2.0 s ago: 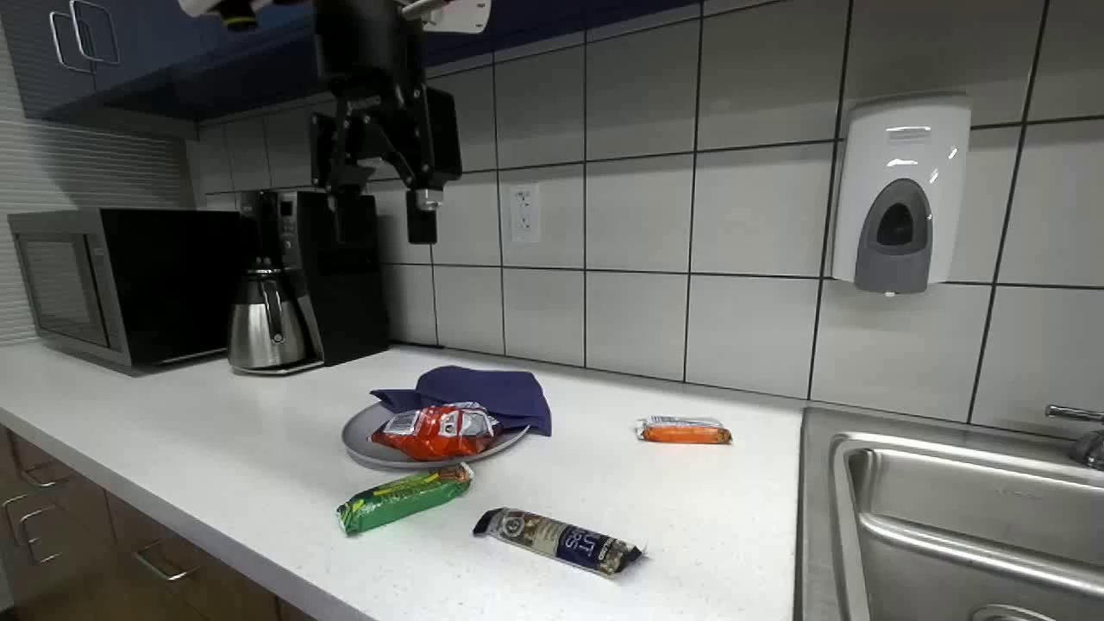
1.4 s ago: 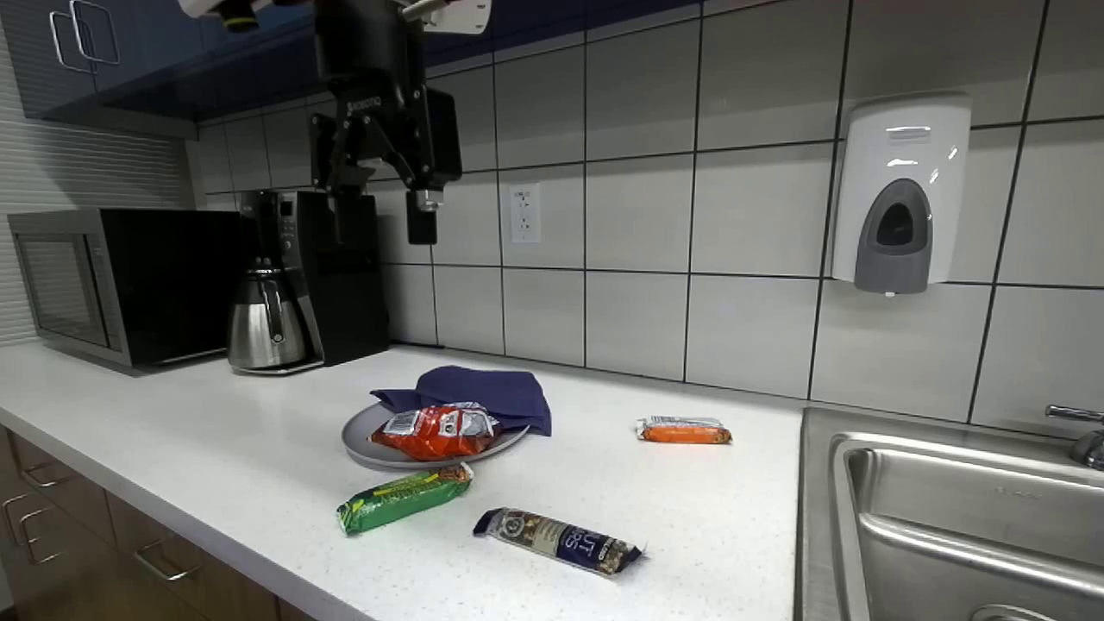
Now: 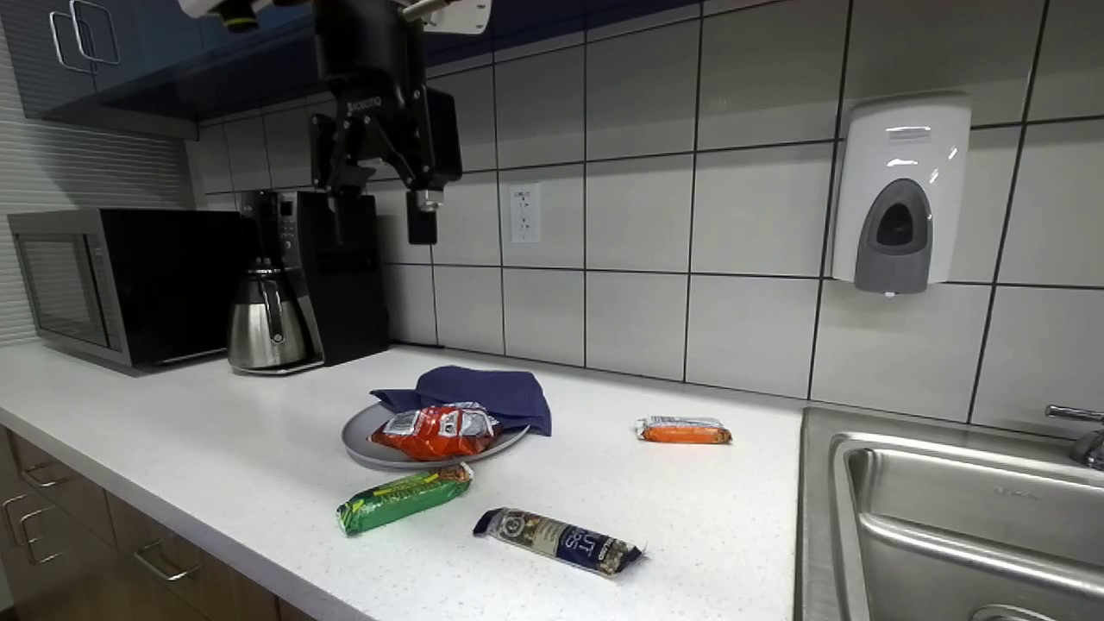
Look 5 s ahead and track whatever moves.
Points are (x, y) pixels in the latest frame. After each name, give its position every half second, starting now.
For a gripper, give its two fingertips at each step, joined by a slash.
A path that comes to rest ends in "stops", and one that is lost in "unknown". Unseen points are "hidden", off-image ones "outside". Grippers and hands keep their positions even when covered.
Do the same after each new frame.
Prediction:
gripper: (427, 242)/(355, 242) (432, 238)/(361, 242) (435, 263)/(371, 267) (442, 293)/(390, 299) (440, 311)/(400, 314) (438, 316)/(407, 314) (434, 332)/(410, 325) (442, 351)/(422, 342) (455, 369)/(436, 359) (456, 389)/(438, 378) (459, 398)/(443, 389)

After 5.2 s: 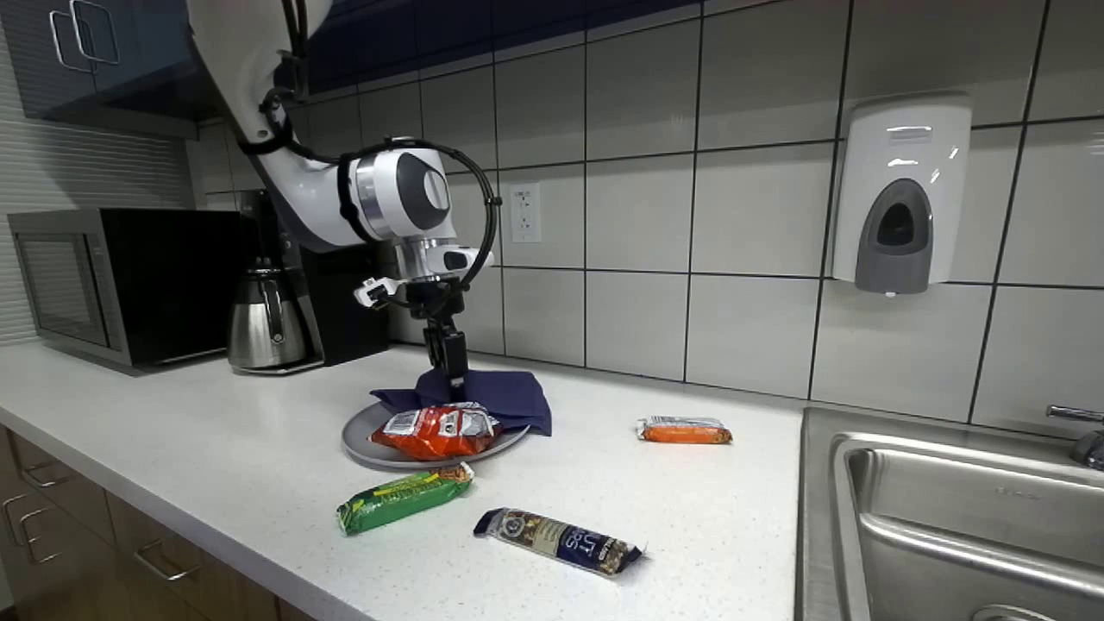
dark blue cloth: (471, 400) (458, 390) (445, 380) (423, 366) (368, 344) (323, 340) (303, 348) (308, 365) (313, 379) (317, 392) (317, 395)
gripper: (459, 401)/(448, 394) (461, 400)/(459, 400) (454, 389)/(453, 389) (430, 348)/(429, 347) (383, 315)/(381, 314) (341, 309)/(339, 309) (317, 316)/(315, 316) (325, 338)/(323, 338) (340, 355)/(338, 355) (348, 364)/(335, 363) (366, 347)/(330, 343)

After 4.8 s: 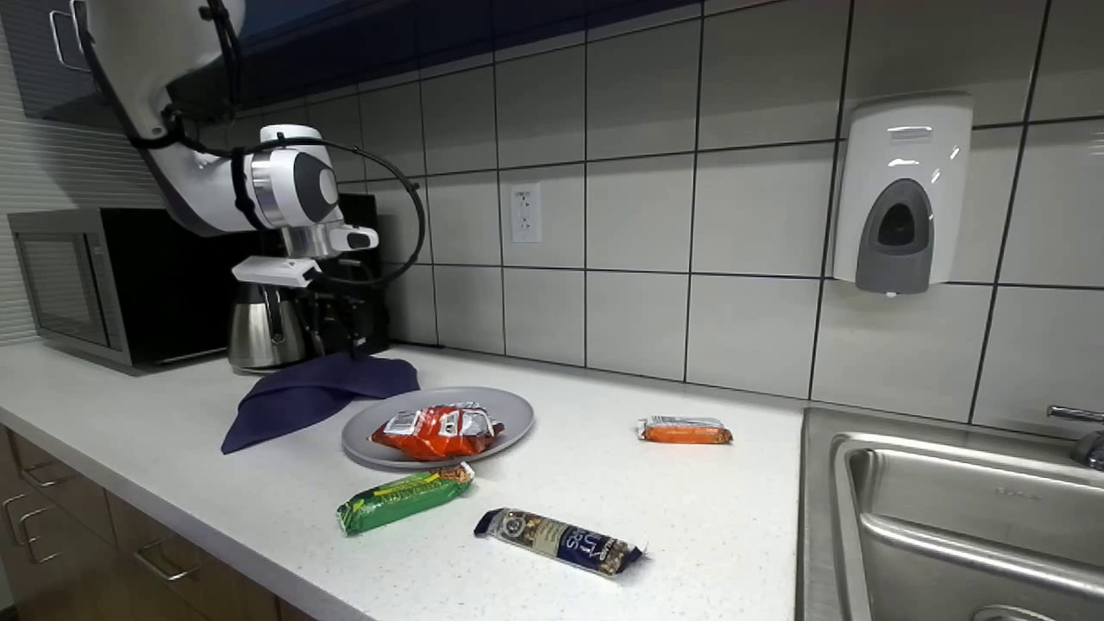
gripper: (359, 356)/(332, 352) (375, 337)/(335, 332) (402, 335)/(363, 331) (433, 343)/(400, 339) (455, 349)/(428, 343) (453, 364)/(434, 358) (453, 380)/(442, 371) (445, 395)/(442, 383) (439, 408)/(441, 394) (438, 417)/(442, 402) (441, 423)/(443, 414)

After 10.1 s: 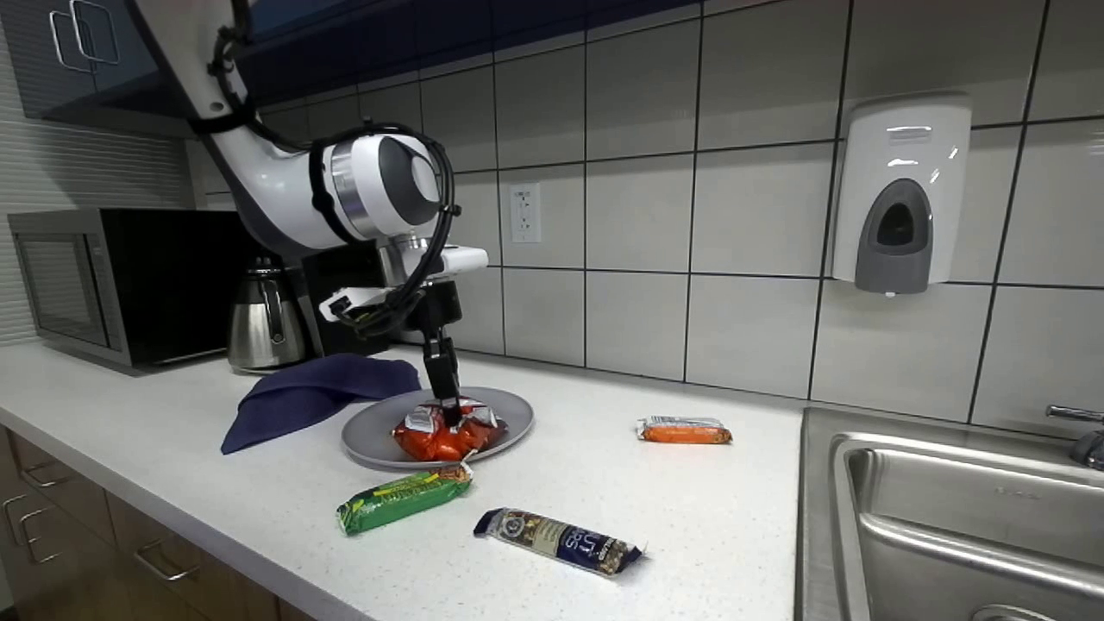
red chip bag: (447, 431) (455, 426) (458, 420) (458, 417) (459, 413) (459, 404) (459, 395) (458, 395) (454, 395) (456, 389) (457, 383)
gripper: (455, 423)/(454, 417) (457, 416)/(457, 412) (459, 409)/(458, 407) (460, 404)/(460, 404) (459, 398)/(459, 398) (460, 386)/(460, 385) (461, 380)/(460, 380) (461, 380)/(460, 380) (456, 381)/(456, 380) (457, 377)/(457, 377) (459, 369)/(458, 368)

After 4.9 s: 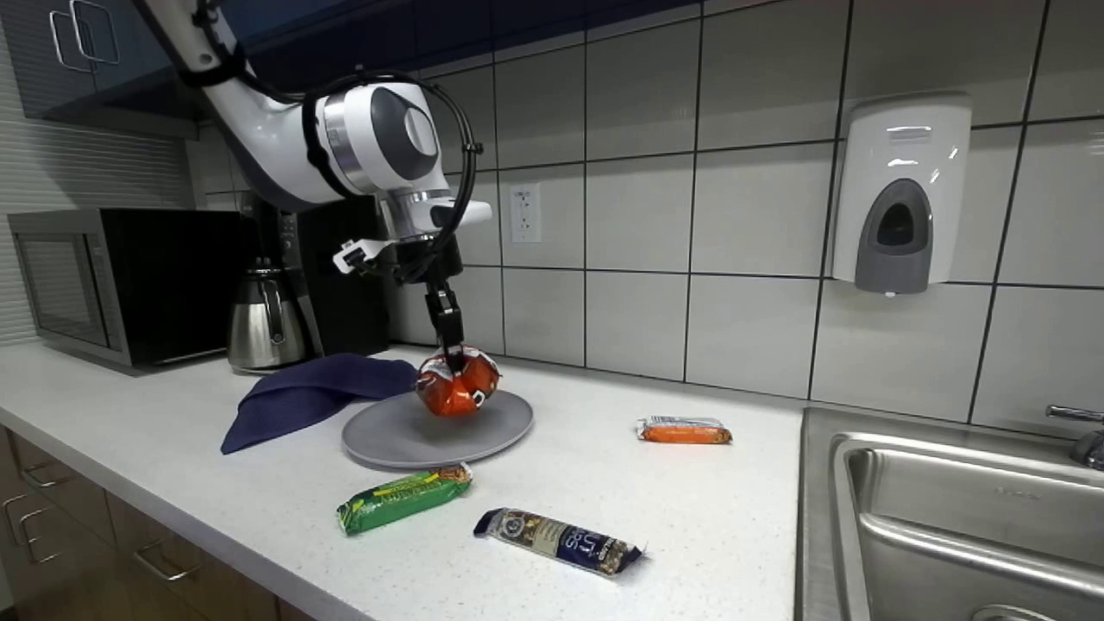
red chip bag: (457, 383) (456, 382) (442, 378) (425, 375) (409, 371) (370, 377) (327, 383) (285, 391) (264, 397) (255, 411) (253, 422)
gripper: (459, 369)/(458, 369) (458, 369)/(457, 369) (452, 367)/(451, 366) (437, 358)/(437, 358) (410, 357)/(409, 357) (375, 363)/(374, 363) (328, 367)/(327, 367) (289, 374)/(288, 374) (270, 376)/(269, 376) (261, 393)/(260, 393) (257, 408)/(256, 408)

